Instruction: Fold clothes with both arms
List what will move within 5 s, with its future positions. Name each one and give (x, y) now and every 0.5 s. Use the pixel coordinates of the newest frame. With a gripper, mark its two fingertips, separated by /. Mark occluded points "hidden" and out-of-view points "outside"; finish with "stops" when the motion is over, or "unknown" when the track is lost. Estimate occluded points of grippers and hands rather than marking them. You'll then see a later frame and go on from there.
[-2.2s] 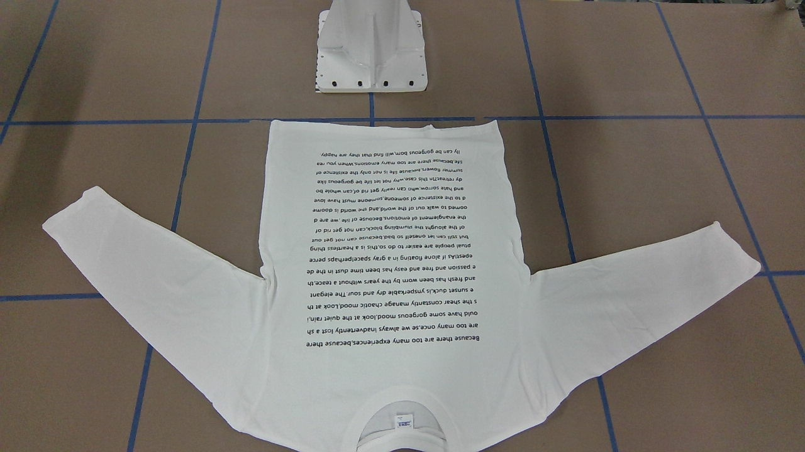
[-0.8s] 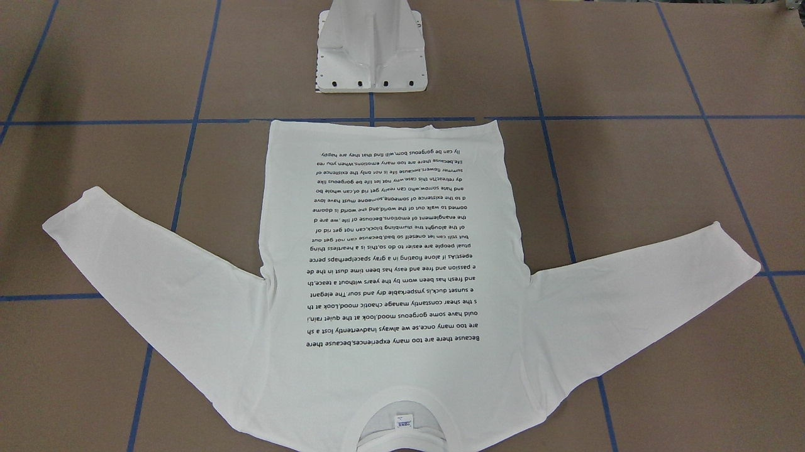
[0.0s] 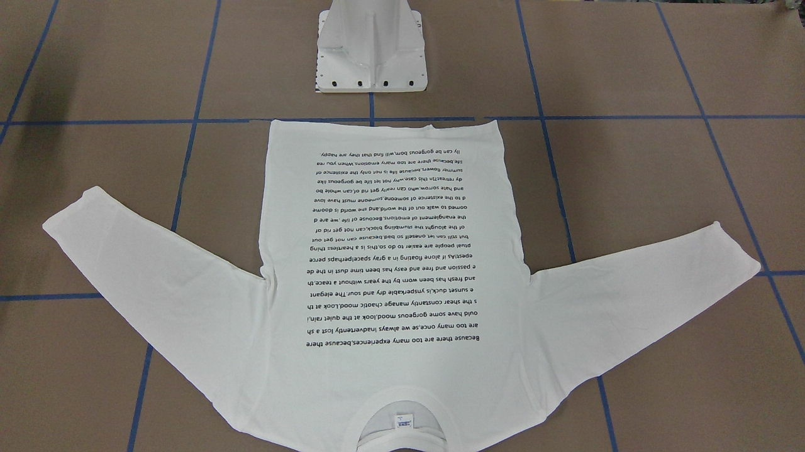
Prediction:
white long-sleeve shirt with black text: (398, 294) (398, 294) (398, 294) (398, 294) (398, 294) (398, 294) (398, 294) (405, 295) (414, 296) (423, 297) (427, 297)
robot's right gripper: outside (29, 208)/outside (59, 211)/(19, 214) (66, 217)/(31, 220) (70, 224)/(41, 226) (65, 225)/(54, 226) (62, 222)/(61, 222) (93, 217)/(92, 217) (192, 240)/(191, 240) (335, 297)/(334, 297) (432, 301)/(432, 301)

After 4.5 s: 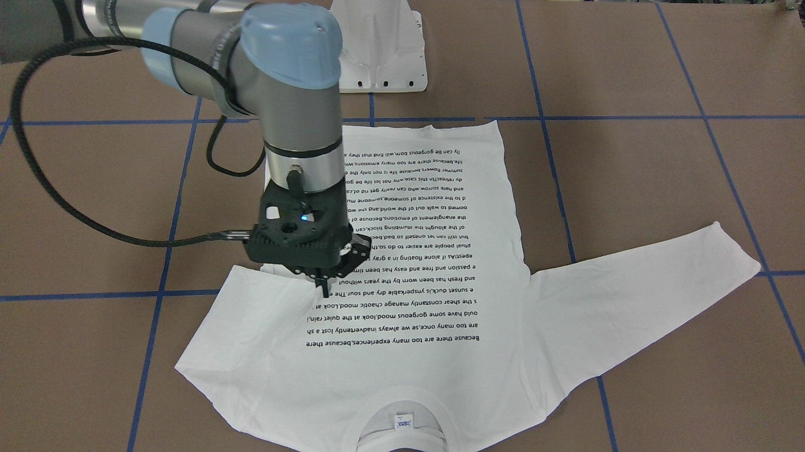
robot's left gripper: outside outside outside outside outside outside outside/(795, 190) (797, 221)/(747, 199) (766, 226)/(721, 205) (750, 236)/(709, 216) (741, 239)/(707, 222)
robot's right gripper: (323, 292)/(322, 292) (428, 302)/(428, 302) (468, 293)/(468, 293) (486, 287)/(481, 287) (523, 272)/(476, 269) (472, 287)/(410, 276) (265, 283)/(197, 279) (91, 237)/(22, 248) (59, 222)/outside stops

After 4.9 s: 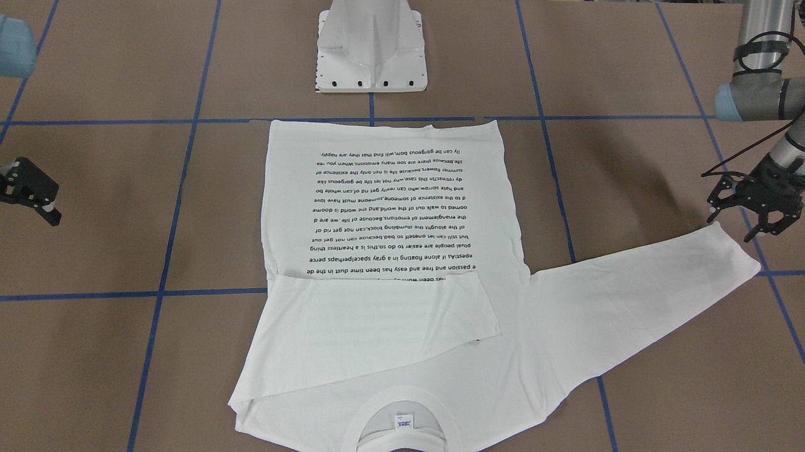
white long-sleeve shirt with black text: (435, 295) (435, 295) (435, 295) (435, 295) (431, 295) (425, 296) (420, 296) (409, 295) (399, 294) stops
robot's left gripper: (744, 240)/(709, 222) (735, 238)/(703, 220) (725, 235)/(706, 224) (711, 230)/(710, 230) (713, 234)/(712, 233) (702, 261)/(701, 260) (640, 291)/(639, 291) (463, 298)/(462, 297) (352, 262)/(351, 261) (330, 245)/(326, 243) (346, 243)/(315, 227)
robot's right gripper: (57, 223)/outside (56, 223)/outside (57, 223)/outside (57, 223)/outside (58, 223)/outside (57, 223)/outside (57, 223)/outside (57, 223)/outside (57, 223)/outside (58, 223)/outside (83, 226)/(23, 237)

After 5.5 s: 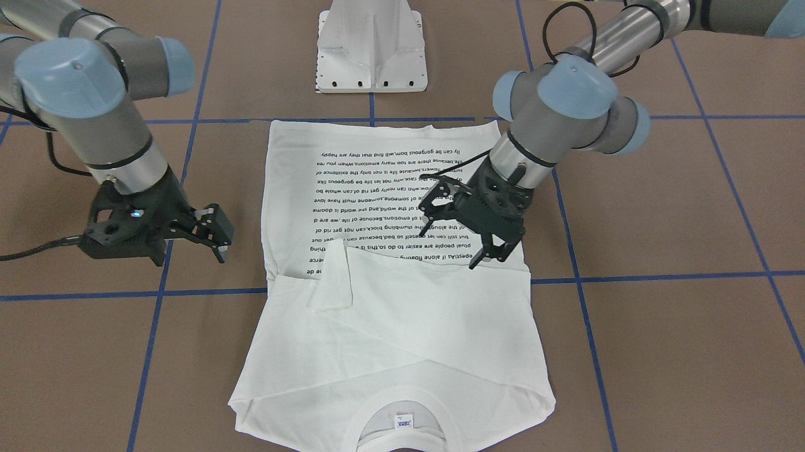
robot's left gripper: (466, 265)/(421, 235) (571, 286)/(525, 250) (582, 286)/(535, 250) (583, 286)/(536, 250) (581, 286)/(535, 250) (581, 286)/(534, 250) (574, 277)/(527, 242) (533, 209)/(490, 180) (520, 142)/(480, 122) (505, 124)/(469, 114) (509, 132)/(473, 125)
robot's right gripper: (220, 258)/(163, 262) (315, 280)/(262, 277) (350, 264)/(302, 260) (354, 260)/(309, 259) (342, 257)/(298, 257) (297, 258)/(251, 259) (248, 233)/(195, 237) (256, 167)/(203, 169) (264, 127)/(220, 128) (274, 114)/(233, 115) (275, 114)/(234, 114)

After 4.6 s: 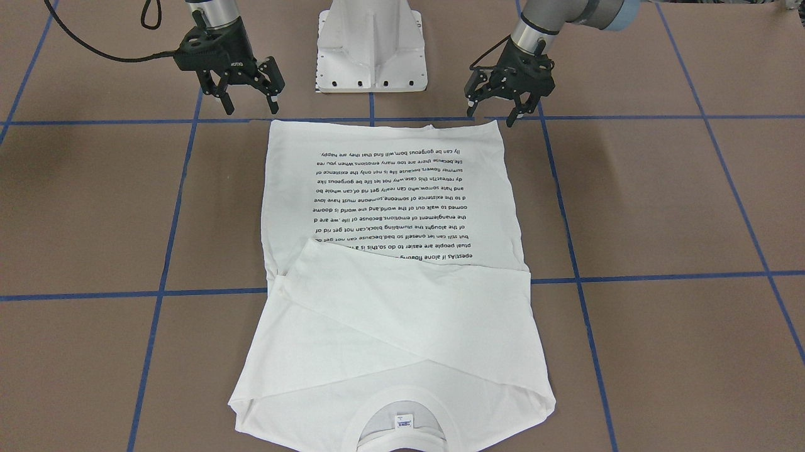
robot's left gripper: (506, 126)/(469, 117) (509, 133)/(474, 127) (505, 135)/(481, 132) (494, 134)/(487, 133) (494, 133)/(489, 133) (486, 126)/(486, 126) (472, 114)/(471, 114) stops
robot's right gripper: (275, 114)/(234, 114) (275, 114)/(234, 114) (275, 114)/(234, 114) (276, 114)/(234, 114) (276, 113)/(235, 114) (279, 112)/(239, 113) (283, 120)/(252, 119) (279, 124)/(262, 124) (281, 124)/(266, 124) (278, 127)/(268, 127) (276, 132)/(266, 131)

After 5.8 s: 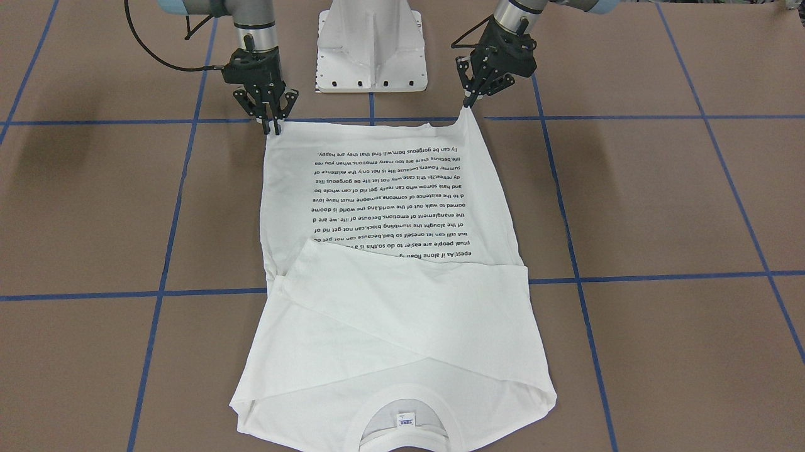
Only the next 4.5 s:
white long-sleeve shirt with black text: (392, 293) (392, 293) (392, 293) (392, 292) (388, 277) (380, 246) (370, 206) (372, 228) (376, 254) (380, 282)
robot's left gripper: (466, 107)/(466, 107) (466, 107)/(465, 107) (466, 107)/(465, 107) (465, 106)/(465, 106) (464, 103)/(463, 103) (464, 53)/(463, 53) (482, 32)/(481, 32) (513, 104)/(512, 104) (535, 196)/(535, 196) (532, 305)/(531, 305)
robot's right gripper: (278, 135)/(268, 134) (280, 135)/(261, 134) (283, 133)/(258, 131) (279, 133)/(268, 132) (277, 128)/(276, 128) (244, 63)/(243, 63) (228, 45)/(226, 45) (207, 99)/(205, 99) (200, 216)/(198, 216) (236, 318)/(234, 318)

